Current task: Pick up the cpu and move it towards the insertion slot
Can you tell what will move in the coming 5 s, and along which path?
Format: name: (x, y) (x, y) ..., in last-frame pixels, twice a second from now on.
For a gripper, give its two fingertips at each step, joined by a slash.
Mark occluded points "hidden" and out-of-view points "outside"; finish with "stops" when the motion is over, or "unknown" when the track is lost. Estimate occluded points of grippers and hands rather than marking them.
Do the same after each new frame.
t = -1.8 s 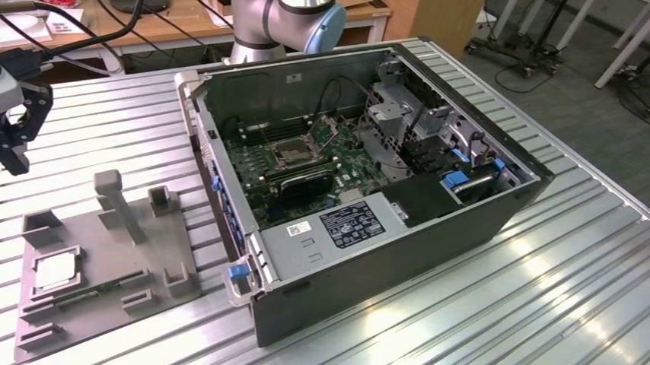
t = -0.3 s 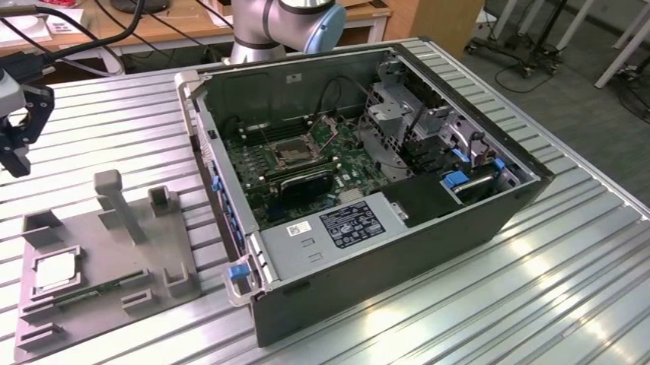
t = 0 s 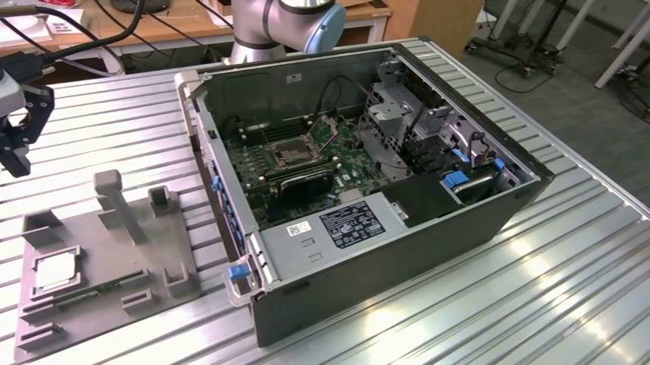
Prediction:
gripper: (26, 168)/(26, 168) (26, 168)/(26, 168) (26, 168)/(26, 168) (26, 168)/(26, 168) (26, 168)/(26, 168) (27, 169)/(27, 169) (30, 172)/(30, 172) (26, 175)/(25, 175) (21, 177)/(21, 177) stops

